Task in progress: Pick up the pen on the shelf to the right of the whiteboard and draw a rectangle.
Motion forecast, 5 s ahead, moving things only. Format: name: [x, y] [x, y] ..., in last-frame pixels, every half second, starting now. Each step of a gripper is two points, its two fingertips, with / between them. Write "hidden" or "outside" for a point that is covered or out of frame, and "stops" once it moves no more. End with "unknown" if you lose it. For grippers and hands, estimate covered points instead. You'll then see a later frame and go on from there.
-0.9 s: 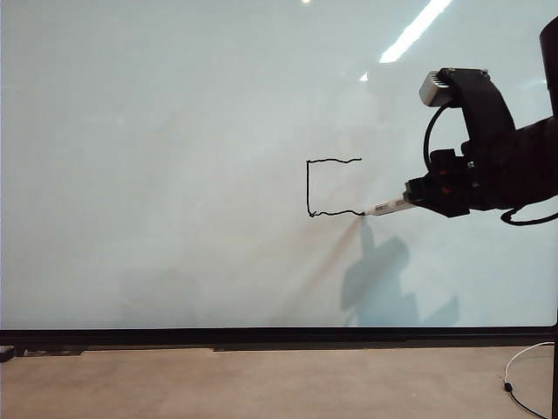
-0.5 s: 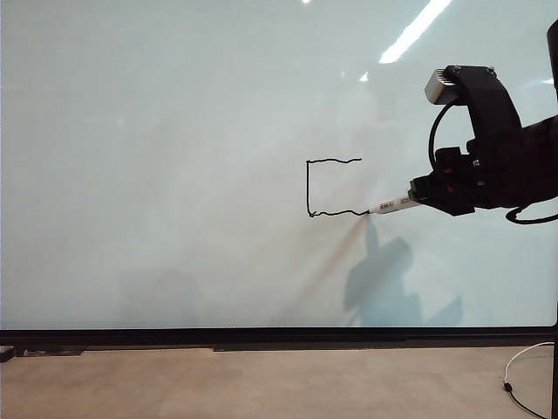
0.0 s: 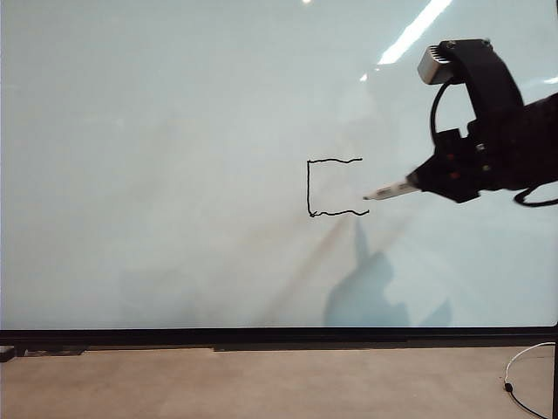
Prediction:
white marker pen: [399, 189] [401, 200] [397, 194] [394, 178] [394, 161] [395, 143] [396, 135] [418, 125] [465, 111] [512, 118] [527, 130]
robot's right gripper: [410, 182]/[416, 181] [406, 184]/[410, 181] [403, 183]/[407, 180] [402, 168]/[406, 165] [404, 151]/[408, 148] [405, 130]/[409, 126] [405, 125]/[409, 121] [427, 109]/[432, 105] [481, 91]/[487, 89] [538, 100]/[545, 97] outside

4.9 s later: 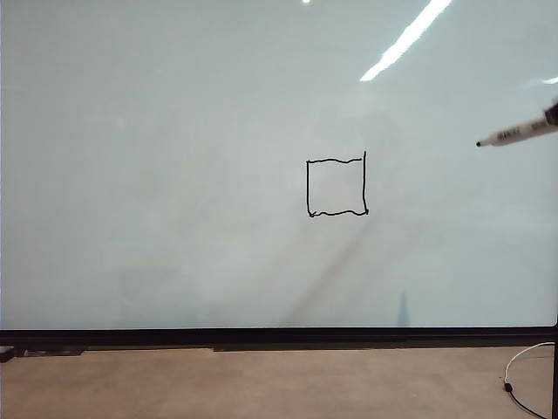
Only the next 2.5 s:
white marker pen: [526, 130] [536, 128] [544, 155] hidden hidden hidden
robot's right gripper: [555, 110]/outside outside outside outside outside outside

